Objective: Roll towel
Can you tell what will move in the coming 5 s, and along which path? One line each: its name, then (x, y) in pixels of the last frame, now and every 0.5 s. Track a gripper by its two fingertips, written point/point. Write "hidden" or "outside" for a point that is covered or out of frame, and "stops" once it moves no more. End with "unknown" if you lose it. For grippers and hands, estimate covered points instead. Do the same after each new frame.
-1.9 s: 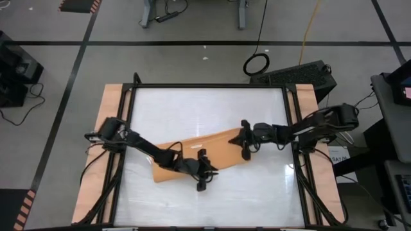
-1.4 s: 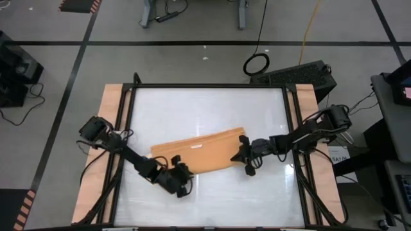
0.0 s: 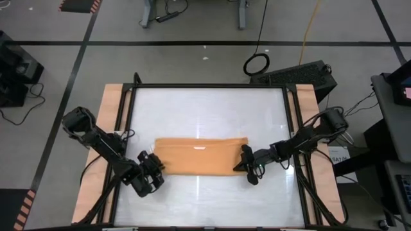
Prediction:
robot's left gripper: (160, 164)/(162, 166) (160, 161)/(161, 164) (162, 157)/(163, 159) (163, 145)/(163, 146) (175, 129)/(176, 129) (183, 111)/(183, 112) (190, 136)/(190, 137) (199, 160)/(200, 165) (227, 168)/(227, 178) (244, 179)/(242, 188) (239, 177)/(238, 183)
robot's right gripper: (233, 170)/(233, 170) (231, 152)/(231, 152) (236, 152)/(236, 152) (245, 154)/(245, 154) (249, 163)/(249, 163) (249, 173)/(249, 173) (246, 166)/(246, 166) (258, 161)/(256, 156) (258, 165)/(253, 157) (257, 170)/(253, 165) (259, 170)/(255, 163)

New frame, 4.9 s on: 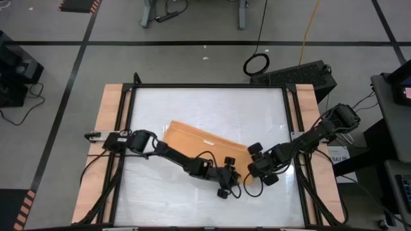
orange towel: (207, 153) (205, 150) (197, 150) (195, 148) stops
robot's left gripper: (241, 175)/(239, 183) (234, 178)/(234, 178) (218, 185)/(218, 185) (210, 184)/(209, 186) (211, 180)/(208, 188) (222, 184)/(220, 193) (224, 183)/(222, 190) (222, 188)/(222, 188) (219, 187)/(219, 187) (218, 185)/(218, 185) (217, 181)/(217, 181)
robot's right gripper: (257, 170)/(254, 164) (257, 176)/(254, 169) (241, 189)/(239, 181) (230, 190)/(227, 179) (228, 188)/(226, 180) (227, 185)/(226, 181) (226, 184)/(226, 183) (232, 185)/(230, 180) (243, 177)/(239, 167) (242, 177)/(238, 168) (237, 175)/(234, 167)

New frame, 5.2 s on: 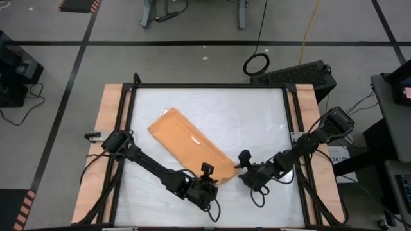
orange towel: (193, 147) (193, 147) (192, 147) (191, 149) (191, 154) (191, 154) (191, 154) (191, 154) (191, 156) (192, 160) (190, 161)
robot's left gripper: (217, 181)/(217, 181) (217, 181)/(217, 181) (212, 181)/(212, 181) (207, 178)/(207, 178) (201, 187)/(201, 187) (201, 189)/(201, 189) (201, 189)/(201, 189) (201, 189)/(201, 189) (201, 189)/(201, 189) (198, 197)/(198, 197) (188, 201)/(188, 201)
robot's right gripper: (238, 176)/(235, 168) (236, 173)/(234, 168) (234, 175)/(234, 174) (237, 178)/(237, 178) (237, 193)/(234, 186) (231, 198)/(227, 187) (230, 193)/(227, 189) (227, 192)/(224, 189) (226, 192)/(226, 191) (228, 198)/(228, 198) (221, 192)/(221, 192)

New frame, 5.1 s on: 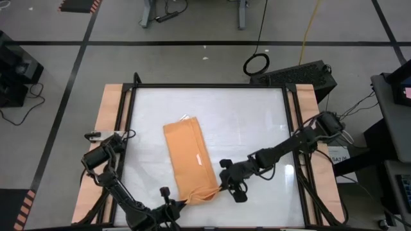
robot's left gripper: (188, 201)/(188, 201) (184, 196)/(184, 196) (183, 198)/(183, 198) (183, 197)/(183, 198) (184, 195)/(184, 195) (184, 195)/(184, 195) (181, 192)/(183, 195) (181, 190)/(185, 201) (188, 199)/(190, 211) (184, 192)/(185, 203) (183, 189)/(184, 198)
robot's right gripper: (220, 190)/(220, 190) (215, 185)/(215, 185) (214, 183)/(213, 181) (221, 204)/(217, 196) (212, 202)/(208, 193) (208, 201)/(204, 193) (207, 195)/(204, 186) stops

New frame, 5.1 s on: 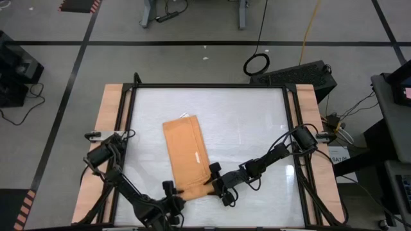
robot's left gripper: (183, 189)/(184, 198) (182, 192)/(183, 194) (182, 192)/(182, 194) (182, 193)/(183, 194) (182, 193)/(183, 195) (183, 192)/(184, 194) (187, 196)/(190, 206) (188, 193)/(191, 202) (188, 186)/(190, 195) (185, 191)/(188, 201) (185, 191)/(185, 193)
robot's right gripper: (207, 194)/(204, 185) (211, 195)/(207, 186) (219, 199)/(214, 188) (215, 195)/(210, 184) (212, 193)/(208, 181) (212, 190)/(210, 183) (211, 186)/(210, 185) stops

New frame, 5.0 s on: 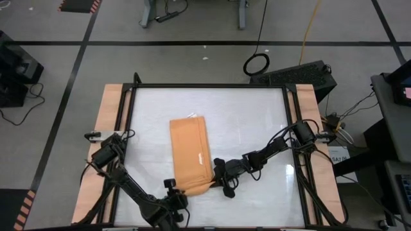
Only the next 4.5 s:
orange towel: (191, 156) (196, 154) (197, 152) (197, 150) (197, 149) (196, 147) (196, 146) (196, 145) stops
robot's left gripper: (185, 191)/(186, 194) (185, 187)/(185, 187) (189, 184)/(189, 184) (187, 177)/(187, 177) (187, 178)/(188, 179) (188, 177)/(188, 178) (186, 174)/(189, 181) (185, 172)/(189, 183) (187, 172)/(191, 183) (188, 170)/(189, 171)
robot's right gripper: (210, 187)/(209, 186) (213, 185)/(212, 182) (224, 188)/(221, 177) (218, 188)/(217, 177) (214, 190)/(212, 178) (212, 181)/(211, 176) (212, 177)/(212, 177) (212, 172)/(211, 172) stops

